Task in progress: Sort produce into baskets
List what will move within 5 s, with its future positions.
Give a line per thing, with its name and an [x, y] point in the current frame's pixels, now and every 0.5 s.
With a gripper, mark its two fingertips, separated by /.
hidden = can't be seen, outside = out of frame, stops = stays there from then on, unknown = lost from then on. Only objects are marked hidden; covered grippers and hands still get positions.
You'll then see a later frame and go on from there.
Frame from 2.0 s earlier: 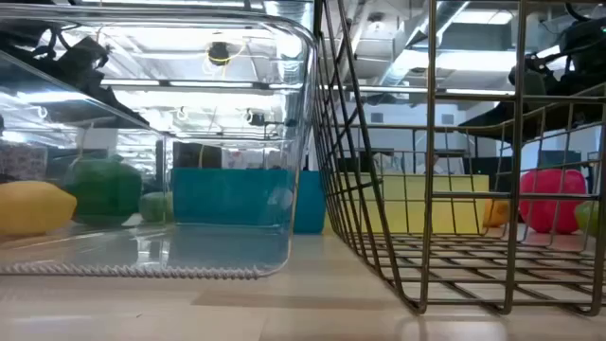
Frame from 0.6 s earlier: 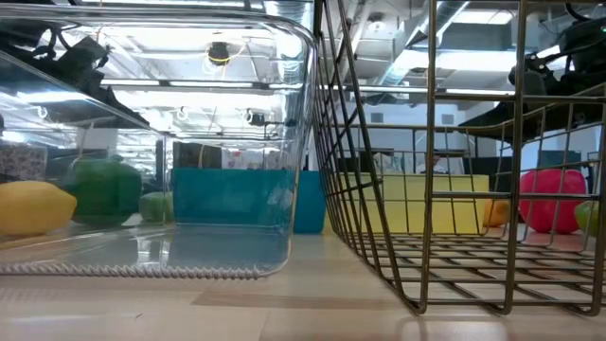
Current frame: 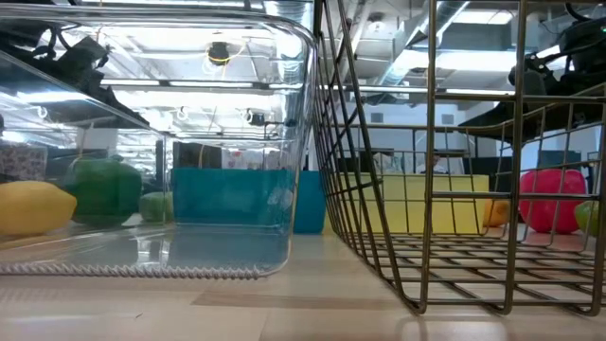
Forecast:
robot's right gripper: [459, 133]/[460, 134] [458, 120]/[458, 126] [456, 104]/[459, 123] [468, 50]/[467, 75] [493, 60]/[496, 83] [490, 114]/[497, 129] [489, 127]/[496, 139] [504, 130]/[508, 144] [512, 136]/[516, 150] [538, 158]/[541, 170] [544, 178]/[550, 185]

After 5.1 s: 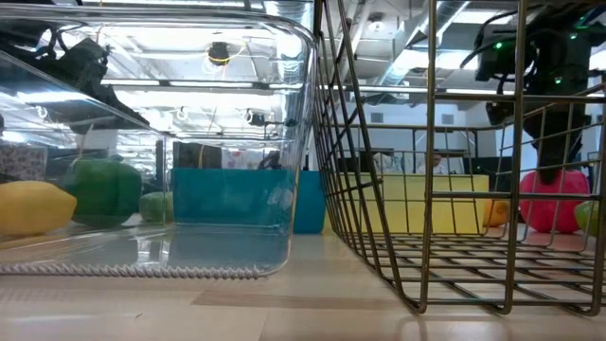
red bell pepper: [553, 200] [556, 201] [525, 151] [446, 146] [399, 150] [399, 169] [399, 172] hidden hidden hidden hidden
robot's left gripper: [149, 127]/[149, 127] [149, 127]/[149, 127] [149, 127]/[149, 127] [149, 127]/[149, 127] [149, 127]/[149, 127] [149, 127]/[149, 127] [149, 127]/[149, 127] [148, 127]/[149, 126] [150, 112]/[148, 98] [149, 82]/[142, 62] [160, 74]/[157, 55]
robot's right gripper: [547, 184]/[553, 189] [553, 195]/[558, 198] [516, 138]/[524, 150] [419, 106]/[428, 124] [393, 160]/[405, 169] [389, 166]/[404, 175] stops

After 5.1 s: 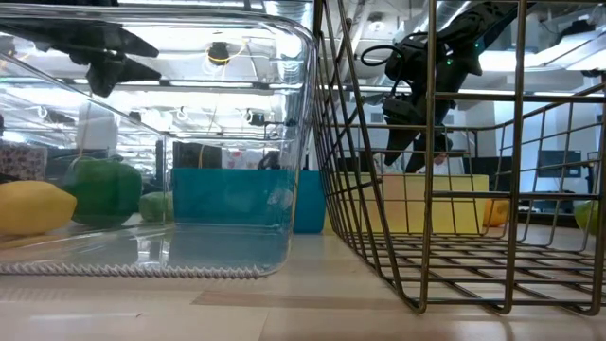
green bell pepper: [103, 192] [103, 192] [103, 192] [103, 192] [103, 192] [103, 192] [103, 192] [105, 193] [106, 187] [156, 119] [253, 103]
robot's left gripper: [161, 78]/[160, 58] [167, 112]/[164, 88] [146, 103]/[147, 83] [143, 116]/[147, 97] [137, 132]/[147, 114] [112, 140]/[134, 120] [102, 169]/[121, 150] [92, 191]/[113, 177] [99, 193]/[116, 182] [146, 123]/[163, 99] [249, 105]/[268, 78]

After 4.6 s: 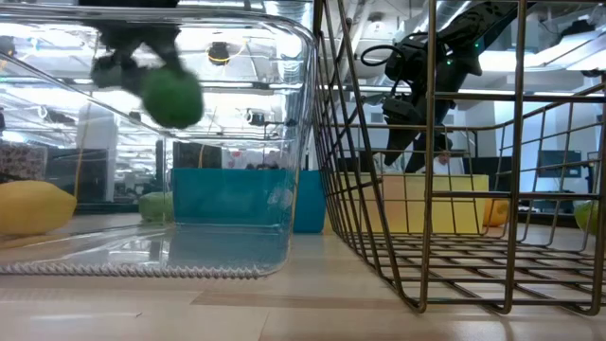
green bell pepper: [172, 98] [274, 104] [306, 130] [338, 155] [358, 170] hidden hidden hidden hidden hidden hidden
orange: [491, 209] [491, 209] [491, 209] [491, 209] [491, 209] [491, 209] [491, 209] [491, 209] [491, 209] [483, 191] [475, 173]
robot's left gripper: [166, 106]/[186, 81] [269, 111]/[287, 87] [338, 162]/[360, 147] [346, 175]/[369, 164] [347, 174]/[368, 165] [333, 161]/[351, 150] [297, 123]/[310, 111] [238, 118]/[254, 108] [193, 144]/[213, 131] [200, 141]/[218, 125] [201, 140]/[217, 124]
robot's right gripper: [386, 165]/[406, 176] [387, 141]/[406, 155] [402, 105]/[418, 122] [412, 105]/[428, 123] [412, 105]/[428, 123] [433, 118]/[451, 134] [457, 142]/[482, 146] [463, 179]/[490, 181] [466, 188]/[494, 189] [480, 216]/[504, 211] [469, 185]/[490, 187]

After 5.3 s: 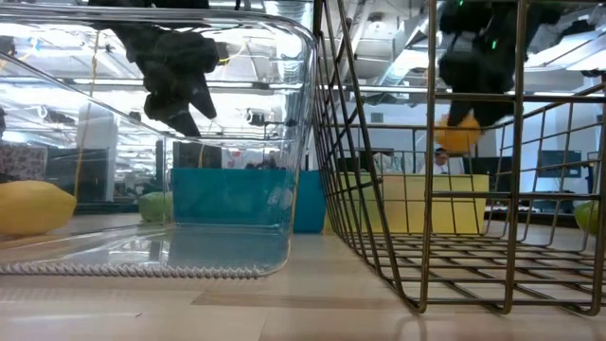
orange: [457, 133] [463, 68] [472, 70] [458, 159] [406, 201] [382, 207] stops
yellow lemon: [30, 208] [30, 208] [30, 208] [30, 208] [30, 208] [30, 208] [29, 208] [32, 173] [123, 74] [286, 14] [373, 47]
robot's left gripper: [201, 140]/[214, 118] [201, 140]/[213, 118] [202, 140]/[211, 119] [162, 149]/[155, 122] [100, 148]/[107, 116] [37, 183]/[47, 169] [28, 221]/[30, 228] [16, 217]/[10, 219] [118, 78]/[119, 57] outside [380, 66]/[394, 32]
robot's right gripper: [448, 126]/[465, 140] [466, 47]/[459, 82] [500, 48]/[474, 91] [494, 70]/[468, 116] [488, 71]/[461, 121] [488, 71]/[462, 121] [488, 71]/[462, 121] [488, 71]/[462, 121] [488, 71]/[462, 121] [479, 51]/[459, 102] [559, 59]/[513, 107]

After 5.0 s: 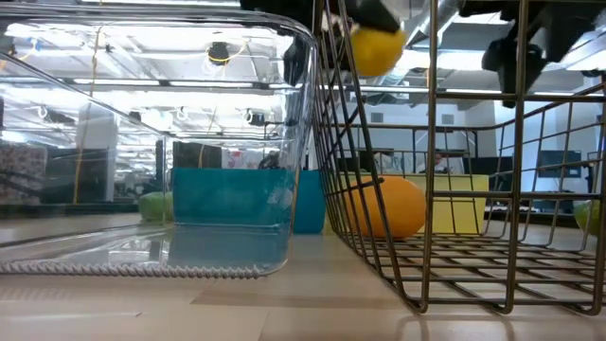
yellow lemon: [373, 47] [370, 69] [452, 211] [557, 223] [579, 225] stops
yellow-orange citrus fruit: hidden hidden hidden hidden hidden hidden [604, 57] [556, 16] hidden [472, 42] [483, 189]
robot's left gripper: [380, 66]/[394, 32] [375, 86]/[392, 53] [376, 86]/[395, 48] [376, 86]/[395, 48] [376, 85]/[396, 47] [338, 51]/[352, 18] [275, 39]/[287, 15] [228, 62]/[241, 45] [215, 80]/[231, 70] [214, 82]/[230, 73] [213, 83]/[229, 75]
robot's right gripper: [559, 59]/[513, 107] outside/[602, 108] outside outside outside outside outside outside/[498, 16] outside outside/[447, 8] outside/[439, 17]

